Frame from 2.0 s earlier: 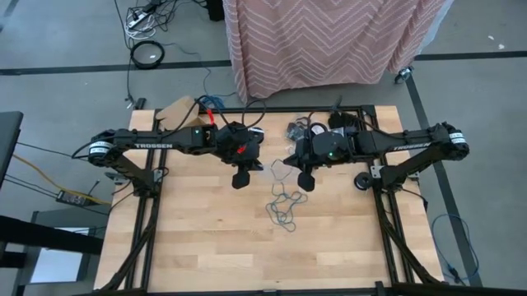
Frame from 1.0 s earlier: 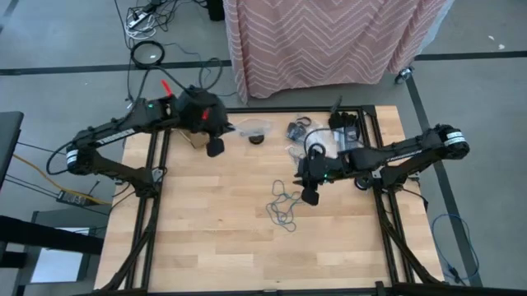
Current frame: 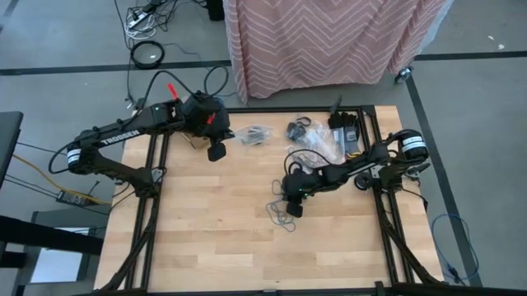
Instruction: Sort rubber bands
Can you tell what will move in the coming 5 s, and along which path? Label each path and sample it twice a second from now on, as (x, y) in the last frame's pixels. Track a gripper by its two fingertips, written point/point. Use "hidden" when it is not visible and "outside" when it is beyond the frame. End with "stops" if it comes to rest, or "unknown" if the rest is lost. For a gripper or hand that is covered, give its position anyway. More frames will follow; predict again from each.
clear plastic zip bag: (253, 135) (253, 135) (267, 148) (278, 161) stops
blue rubber band: (254, 137) (254, 137) (267, 153) (278, 168) stops
blue rubber band: (278, 210) (284, 200) (281, 161) (280, 143) (279, 143) (279, 143) (278, 144) (278, 145) (278, 148) (278, 157) (278, 157)
robot's left gripper: (234, 135)/(234, 136) (234, 135)/(234, 136) (245, 141)/(245, 142) (261, 158)/(261, 159) stops
robot's right gripper: (284, 200)/(285, 196) (282, 185)/(282, 185) (288, 143)/(288, 143) (284, 136)/(284, 136) (282, 138)/(282, 138) (281, 137)/(281, 137) (280, 136)/(280, 136) (281, 137)/(281, 137) (282, 143)/(282, 143) (285, 153)/(285, 153) (286, 160)/(286, 160)

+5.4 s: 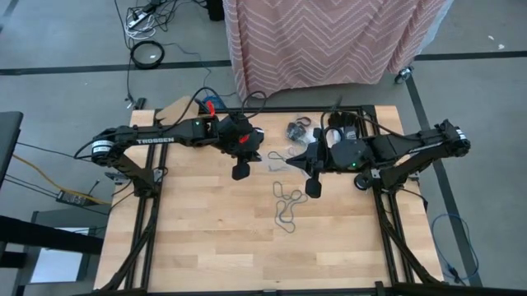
clear plastic zip bag: (278, 161) (278, 161) (276, 162) (280, 162) (284, 156) (267, 133) (232, 99) (237, 114) (242, 129) (256, 144) (274, 160)
blue rubber band: (279, 169) (278, 169) (276, 169) (281, 169) (284, 163) (270, 140) (236, 104) (241, 121) (246, 137) (260, 152) (276, 167)
blue rubber band: (278, 157) (278, 160) (284, 165) (289, 157) (289, 157) (272, 137) (238, 102) (243, 118) (249, 134) (263, 150) (278, 165)
blue rubber band: (286, 192) (286, 192) (286, 192) (286, 192) (286, 192) (286, 192) (286, 192) (286, 192) (286, 191) (283, 167) (278, 141)
robot's left gripper: (260, 159)/(260, 160) (259, 159)/(259, 161) (258, 160)/(258, 161) (262, 159)/(262, 161) (269, 150)/(269, 152) (256, 134)/(256, 136) (210, 105)/(210, 106) (211, 120)/(211, 121) (217, 136)/(217, 137) (235, 141)/(235, 142) (257, 157)/(257, 158)
robot's right gripper: (288, 162)/(288, 162) (290, 167)/(290, 167) (295, 168)/(295, 168) (289, 149)/(289, 149) (287, 149)/(287, 148) (291, 153)/(292, 143) (290, 171)/(291, 163) (289, 198)/(290, 191) (291, 197)/(291, 196) (290, 156)/(290, 156) (292, 130)/(292, 130)

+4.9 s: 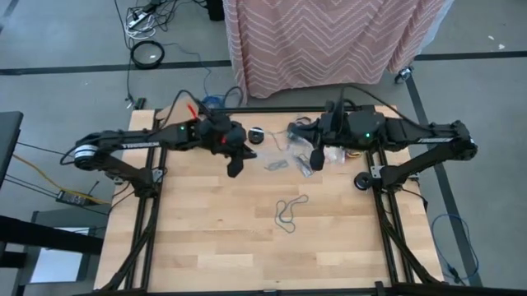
clear plastic zip bag: (273, 160) (275, 162) (276, 162) (276, 163) (276, 164) (276, 164) (276, 164) (272, 169) (252, 144) (238, 133) (240, 134)
blue rubber band: (276, 166) (277, 169) (278, 169) (278, 170) (278, 171) (278, 172) (278, 172) (273, 176) (255, 148) (239, 138) (241, 140)
blue rubber band: (278, 164) (279, 168) (281, 167) (281, 169) (281, 169) (281, 170) (281, 170) (275, 174) (257, 146) (242, 136) (244, 138)
blue rubber band: (279, 140) (273, 146) (275, 148) (271, 146) (271, 144) (274, 147) (270, 159) (270, 167) (254, 142) (240, 132) (243, 134)
robot's left gripper: (255, 154)/(256, 155) (258, 159)/(258, 160) (258, 158)/(258, 160) (258, 159)/(258, 160) (258, 160)/(258, 161) (258, 160)/(258, 162) (258, 160)/(258, 162) (254, 165)/(254, 166) (238, 150)/(238, 151) (215, 131)/(216, 132) (219, 134)/(220, 135)
robot's right gripper: (293, 130)/(293, 130) (286, 138)/(286, 138) (281, 135)/(281, 135) (282, 136)/(282, 136) (281, 131)/(281, 131) (284, 137)/(284, 137) (277, 152)/(277, 152) (276, 152)/(277, 151) (294, 171)/(295, 163) (301, 206)/(300, 199) (301, 203)/(301, 202)

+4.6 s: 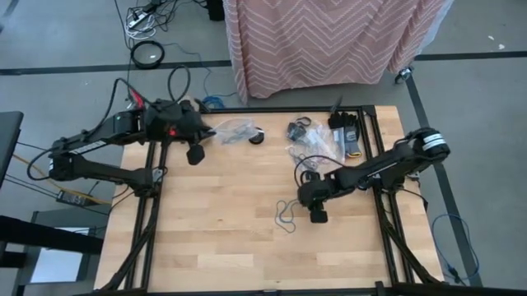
clear plastic zip bag: (236, 132) (242, 135) (253, 143) (265, 155) (268, 162) (268, 162) (265, 158) (253, 138) (240, 118) (225, 114) (235, 130)
blue rubber band: (236, 137) (242, 141) (252, 149) (263, 161) (266, 168) (265, 167) (263, 163) (255, 142) (246, 122) (230, 119) (238, 136)
blue rubber band: (240, 135) (245, 138) (256, 147) (266, 160) (269, 166) (269, 166) (267, 162) (258, 141) (250, 120) (233, 117) (242, 135)
blue rubber band: (238, 131) (244, 134) (254, 143) (266, 157) (271, 164) (270, 164) (268, 159) (258, 139) (248, 118) (231, 115) (242, 132)
blue rubber band: (293, 207) (290, 196) (284, 169) (277, 146) (273, 147) (273, 154) (270, 155) (258, 135) (245, 115) (227, 112) (239, 129)
robot's left gripper: (215, 132)/(216, 133) (220, 134)/(221, 135) (234, 142)/(234, 143) (252, 154)/(252, 155) (255, 156)/(255, 157) (255, 156)/(255, 157) (251, 157)/(251, 158) (242, 149)/(242, 150) (224, 123)/(224, 124) (204, 114)/(204, 115) (214, 127)/(214, 129)
robot's right gripper: (304, 206)/(303, 199) (298, 202)/(298, 202) (291, 160)/(291, 160) (287, 131)/(287, 131) (276, 140)/(276, 140) (275, 148)/(275, 147) (275, 163)/(275, 157) (279, 170)/(279, 162) (280, 181)/(281, 174) (284, 188)/(285, 180) (285, 186)/(285, 179)

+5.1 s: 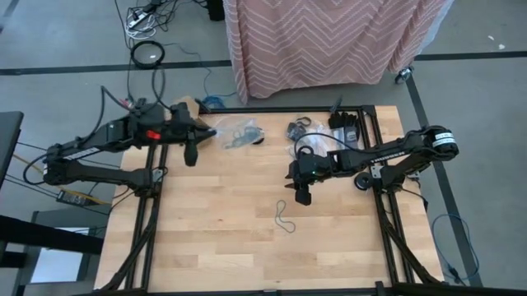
clear plastic zip bag: (239, 133) (244, 142) (244, 141) (245, 141) (245, 141) (244, 142) (244, 143) (244, 143) (245, 145) (258, 159) (267, 162)
blue rubber band: (242, 140) (246, 150) (245, 149) (245, 149) (245, 150) (245, 150) (245, 151) (245, 151) (247, 152) (258, 165) (267, 168)
blue rubber band: (245, 138) (249, 147) (249, 147) (249, 146) (249, 147) (249, 148) (249, 149) (249, 148) (250, 149) (261, 164) (271, 167)
blue rubber band: (246, 135) (250, 143) (250, 142) (251, 142) (251, 143) (250, 144) (250, 145) (250, 145) (252, 146) (262, 161) (272, 165)
blue rubber band: (243, 132) (247, 141) (247, 140) (248, 140) (248, 141) (247, 141) (247, 142) (247, 142) (249, 144) (260, 160) (270, 164)
blue rubber band: (284, 217) (284, 217) (285, 217) (287, 210) (286, 201) (287, 201) (286, 195) (286, 172) (285, 150) (285, 137) (278, 134)
robot's left gripper: (216, 131)/(216, 132) (223, 143)/(224, 144) (224, 142)/(225, 143) (224, 142)/(225, 143) (224, 142)/(224, 143) (224, 143)/(224, 144) (224, 144)/(224, 145) (224, 144)/(224, 145) (226, 145)/(226, 146) (239, 157)/(239, 158) (251, 159)/(251, 160)
robot's right gripper: (285, 186)/(285, 179) (288, 199)/(287, 192) (281, 207)/(280, 202) (285, 190)/(285, 190) (279, 182)/(280, 180) (285, 189)/(286, 183) (284, 183)/(284, 183) (280, 161)/(280, 161) (287, 137)/(287, 137) (288, 120)/(288, 120) (280, 121)/(280, 121)

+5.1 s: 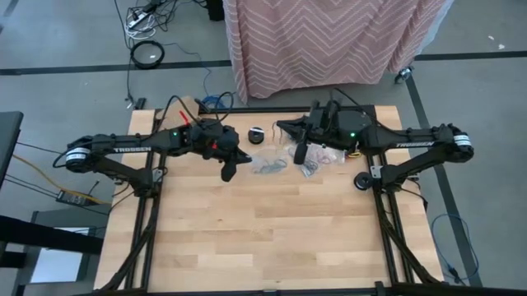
clear plastic zip bag: (268, 162) (268, 163) (272, 160) (271, 160) (269, 160) (264, 165) (260, 174) (262, 182) (265, 178) (265, 174) (265, 168)
blue rubber band: (269, 169) (268, 169) (272, 166) (271, 166) (269, 166) (263, 172) (259, 181) (262, 188) (265, 184) (265, 180) (266, 173)
blue rubber band: (273, 167) (272, 167) (275, 164) (274, 164) (273, 165) (266, 171) (262, 181) (265, 187) (269, 183) (269, 179) (269, 173)
blue rubber band: (274, 165) (274, 165) (277, 163) (276, 163) (274, 164) (267, 170) (263, 179) (265, 186) (269, 182) (269, 178) (270, 171)
blue rubber band: (272, 164) (272, 164) (274, 162) (273, 162) (272, 163) (266, 170) (261, 179) (263, 186) (267, 182) (267, 178) (268, 171)
blue rubber band: (277, 134) (271, 141) (274, 145) (272, 155) (271, 160) (265, 168) (260, 177) (262, 184) (265, 180) (265, 176) (265, 170)
robot's left gripper: (251, 159)/(251, 160) (251, 159)/(251, 160) (254, 156)/(254, 157) (254, 156)/(254, 157) (254, 157)/(254, 158) (251, 162)/(251, 163) (249, 169)/(249, 170) (253, 179)/(253, 180) (255, 175)/(255, 177) (253, 170)/(254, 176) (251, 163)/(251, 167)
robot's right gripper: (278, 123)/(278, 123) (274, 125)/(274, 125) (275, 131)/(275, 131) (275, 146)/(275, 146) (269, 155)/(270, 150) (267, 166)/(267, 153) (260, 171)/(259, 158) (256, 179)/(255, 168) (260, 170)/(260, 170) (260, 167)/(260, 167) (263, 160)/(263, 160)

